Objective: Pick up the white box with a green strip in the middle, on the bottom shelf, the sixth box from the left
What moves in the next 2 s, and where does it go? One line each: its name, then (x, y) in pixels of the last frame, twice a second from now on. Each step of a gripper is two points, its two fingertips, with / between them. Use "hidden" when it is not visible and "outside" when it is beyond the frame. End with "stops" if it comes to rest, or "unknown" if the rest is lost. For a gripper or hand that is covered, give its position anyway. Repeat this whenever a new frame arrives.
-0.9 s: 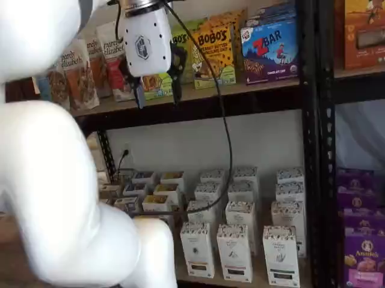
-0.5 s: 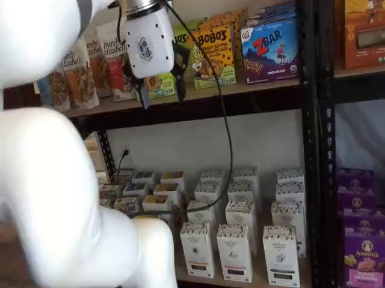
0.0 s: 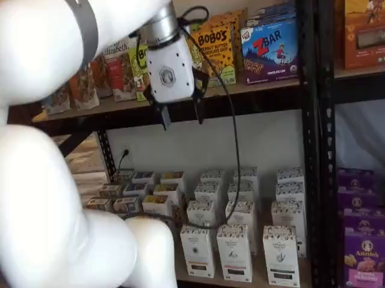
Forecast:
gripper: (169, 125)/(201, 119) (187, 163)/(217, 159) (204, 195)/(233, 193) (216, 214)/(244, 212) (223, 221)/(249, 220)

